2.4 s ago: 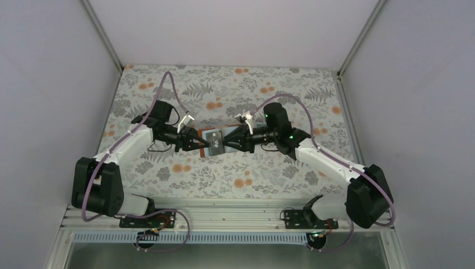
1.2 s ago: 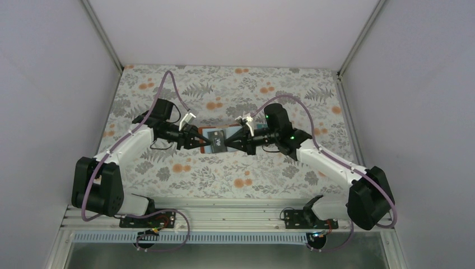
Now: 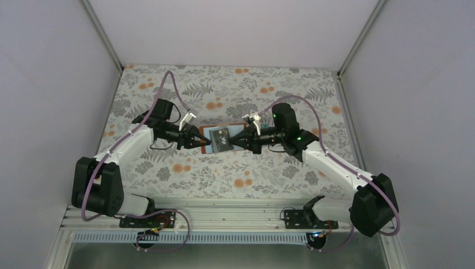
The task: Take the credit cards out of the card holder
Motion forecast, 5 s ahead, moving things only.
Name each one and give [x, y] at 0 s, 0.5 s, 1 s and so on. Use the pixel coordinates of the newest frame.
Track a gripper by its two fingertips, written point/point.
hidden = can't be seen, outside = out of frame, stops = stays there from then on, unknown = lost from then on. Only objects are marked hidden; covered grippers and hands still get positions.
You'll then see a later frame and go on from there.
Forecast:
black credit card: [221, 140] [221, 140] [218, 141] [219, 143] [234, 134] [240, 143] [243, 156] [244, 165] stops
robot's right gripper: [231, 141]/[231, 141] [228, 142]/[228, 142] [226, 142]/[226, 142] [226, 143]/[226, 143] [235, 137]/[235, 137] [260, 125]/[260, 125] [255, 162]/[255, 162] [247, 167]/[247, 168] [244, 146]/[259, 152] [213, 142]/[234, 134] [214, 142]/[237, 133]

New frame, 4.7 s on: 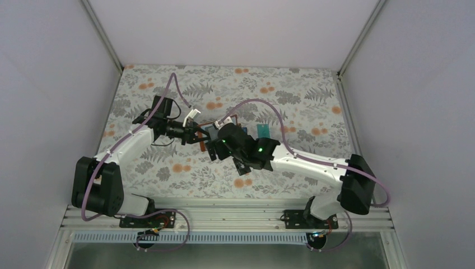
robot's left gripper: [211, 136]/[211, 136] [211, 135]/[211, 136] [210, 136]/[211, 136] [211, 139]/[211, 140] [212, 143]/[212, 144] stops
robot's right gripper: [206, 145]/[228, 134] [241, 128]/[266, 125] [228, 136]/[241, 125] [219, 145]/[223, 141] [221, 145]/[223, 142] [221, 145]/[221, 145] [225, 140]/[225, 140] [224, 144]/[225, 140] [226, 148]/[226, 148] stops

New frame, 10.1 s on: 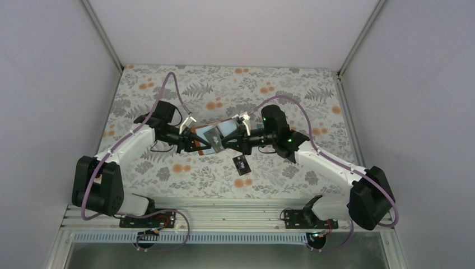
brown card holder with clear sleeves: [217, 137] [217, 134] [217, 132] [215, 125] [215, 125] [215, 125] [215, 125] [215, 127] [218, 138] [224, 139] [228, 140]
black credit card: [215, 140] [224, 133] [256, 114] [243, 163] [243, 166] [243, 166] [242, 166] stops
robot's left gripper: [211, 145]/[211, 146] [211, 143]/[211, 143] [212, 139]/[211, 140] [209, 133]/[209, 134] [209, 133]/[209, 134] [209, 133]/[209, 134] [209, 134]/[209, 134] [209, 135]/[209, 136] [212, 147]/[212, 148] [213, 145]/[211, 150] [214, 143]/[213, 146]
robot's right gripper: [221, 142]/[221, 142] [229, 136]/[229, 136] [258, 119]/[258, 119] [246, 168]/[247, 168] [243, 164]/[251, 166] [255, 162]/[259, 162] [247, 167]/[248, 167] [242, 158]/[248, 157] [224, 131]/[240, 120] [235, 139]/[236, 138] [240, 140]/[241, 139]

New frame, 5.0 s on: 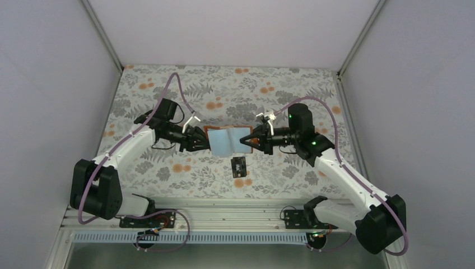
brown card holder with clear sleeves: [228, 140] [225, 136] [222, 140] [221, 137] [220, 137] [218, 139] [215, 138] [218, 136] [215, 134] [214, 136] [214, 138]
robot's left gripper: [213, 143]/[213, 145] [214, 141]/[212, 148] [215, 140]/[213, 148] [215, 138]/[212, 150] [213, 146]/[212, 148] [211, 148]/[211, 148] [211, 147]/[211, 148] [214, 139]/[213, 148] [213, 132]/[216, 144] [212, 132]/[215, 141] [214, 139]/[214, 140]
robot's right gripper: [240, 141]/[241, 139] [237, 135]/[237, 134] [232, 138]/[233, 137] [231, 134]/[232, 133] [231, 135]/[231, 134] [221, 137]/[221, 136] [215, 138]/[215, 137] [222, 133]/[222, 132] [223, 131]/[225, 130] [223, 132]/[224, 131] [227, 134]/[235, 126]

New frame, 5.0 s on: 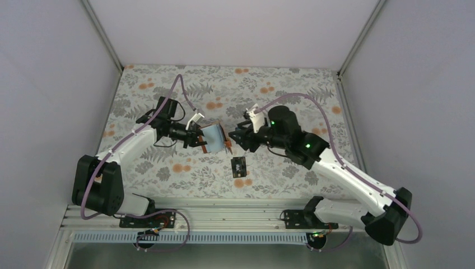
robot's left gripper: [214, 140]/[214, 140] [214, 140]/[214, 141] [213, 139]/[214, 140] [214, 139]/[214, 140] [209, 133]/[210, 134] [212, 136]/[213, 137] [213, 147]/[213, 147] [214, 147]/[214, 148] [215, 143]/[212, 152] [216, 143]/[209, 157] [215, 146]/[214, 147]
robot's right gripper: [229, 134]/[238, 126] [236, 136]/[244, 127] [230, 136]/[238, 127] [222, 134]/[236, 125] [222, 131]/[232, 123] [217, 138]/[221, 134] [222, 141]/[224, 136] [220, 146]/[220, 145] [223, 144]/[223, 144] [225, 140]/[226, 140] [223, 144]/[224, 142]

